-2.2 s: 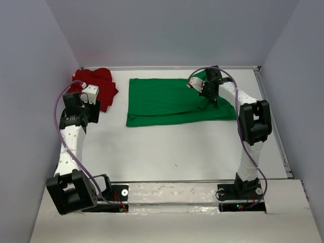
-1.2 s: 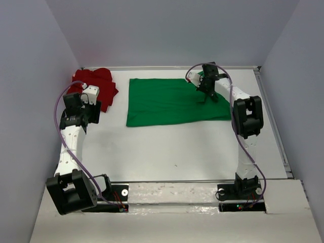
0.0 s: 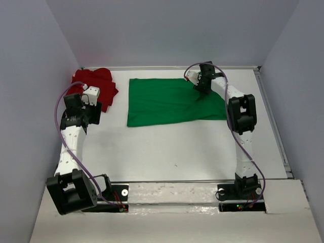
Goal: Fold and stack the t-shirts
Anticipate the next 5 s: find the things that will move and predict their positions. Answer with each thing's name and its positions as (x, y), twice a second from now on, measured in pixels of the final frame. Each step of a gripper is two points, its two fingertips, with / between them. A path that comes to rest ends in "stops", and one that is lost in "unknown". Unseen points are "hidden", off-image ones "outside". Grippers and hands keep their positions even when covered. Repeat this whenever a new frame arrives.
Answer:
robot's left gripper: (86, 114)/(98, 116) (88, 113)/(99, 116) (109, 113)/(117, 117) (120, 110)/(127, 115) (124, 113)/(130, 118) (126, 112)/(132, 116) (130, 114)/(132, 116) (131, 115)/(131, 115) (132, 109)/(132, 109) stops
robot's right gripper: (208, 92)/(210, 87) (208, 89)/(211, 84) (225, 85)/(228, 82) (223, 113)/(227, 111) (222, 124)/(225, 122) (220, 127)/(224, 125) (220, 128)/(223, 126) (220, 128)/(223, 126) (225, 123)/(225, 123) (225, 118)/(225, 118) (224, 119)/(224, 119)

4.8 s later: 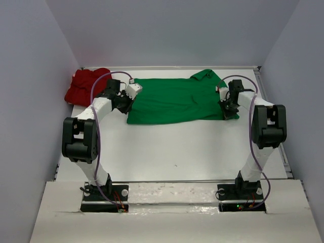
robot's left gripper: (132, 109)/(132, 109) (133, 110)/(133, 110) (134, 110)/(134, 110) (133, 110)/(133, 110) (129, 102)/(129, 102) (128, 99)/(128, 99) (130, 94)/(130, 94) (129, 103)/(129, 103) (129, 109)/(129, 109) (128, 112)/(129, 114) (120, 104)/(124, 109)

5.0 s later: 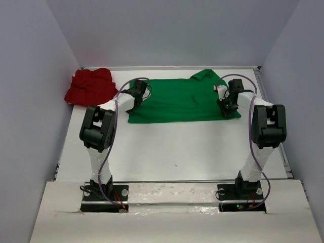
robot's left gripper: (120, 103)/(124, 109) (124, 85)/(132, 91) (135, 94)/(141, 100) (130, 81)/(136, 85) (128, 85)/(134, 87) (128, 84)/(135, 86) (128, 84)/(135, 86) (128, 84)/(136, 86) (131, 84)/(138, 86) (129, 80)/(136, 81) (128, 81)/(135, 82)
robot's right gripper: (224, 116)/(226, 115) (225, 106)/(225, 106) (219, 94)/(223, 92) (222, 70)/(226, 68) (220, 83)/(223, 82) (220, 82)/(227, 80) (223, 80)/(226, 78) stops

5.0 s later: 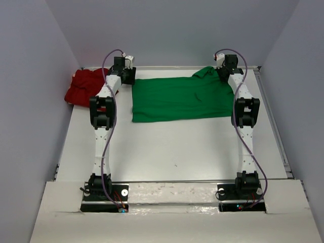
robot's left gripper: (128, 81)/(135, 82) (136, 82)/(136, 82) (139, 83)/(139, 83) (138, 78)/(138, 78) (137, 75)/(137, 75) (137, 76)/(137, 76) (136, 81)/(136, 81) (133, 82)/(133, 82) (133, 84)/(133, 84) (133, 87)/(133, 87) (134, 89)/(134, 89)
robot's right gripper: (224, 79)/(224, 79) (224, 79)/(224, 79) (224, 79)/(224, 79) (225, 82)/(225, 82) (226, 82)/(226, 82) (226, 73)/(226, 73) (228, 79)/(228, 79) (232, 75)/(232, 75) (233, 76)/(233, 76) (235, 81)/(235, 81) (235, 84)/(235, 84)

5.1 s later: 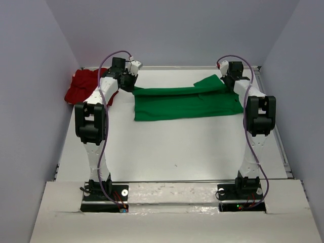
robot's left gripper: (134, 90)/(134, 90) (138, 97)/(138, 97) (138, 99)/(138, 99) (135, 87)/(135, 87) (135, 76)/(135, 76) (136, 84)/(136, 84) (137, 90)/(137, 90) (140, 94)/(140, 94) (141, 98)/(141, 98) (138, 99)/(138, 99) (130, 87)/(135, 91)
robot's right gripper: (235, 85)/(235, 85) (235, 87)/(235, 87) (235, 87)/(235, 87) (236, 82)/(236, 82) (235, 76)/(235, 76) (234, 84)/(234, 84) (234, 86)/(234, 86) (234, 88)/(234, 88) (233, 92)/(236, 90) (231, 91)/(240, 84) (233, 73)/(244, 67)

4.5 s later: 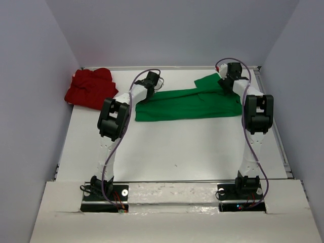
robot's left gripper: (138, 99)/(138, 99) (130, 87)/(135, 91) (123, 85)/(129, 89) (112, 94)/(119, 97) (112, 94)/(119, 97) (112, 94)/(119, 97) (113, 94)/(120, 97) (115, 94)/(122, 98) (117, 95)/(123, 99) stops
robot's right gripper: (231, 91)/(240, 84) (233, 73)/(244, 67) (229, 64)/(231, 63) (210, 77)/(213, 75) (201, 79)/(205, 76) (203, 82)/(207, 79) (206, 80)/(206, 80) (207, 80)/(207, 80) (206, 80)/(210, 77) (207, 81)/(210, 78) (208, 81)/(209, 80)

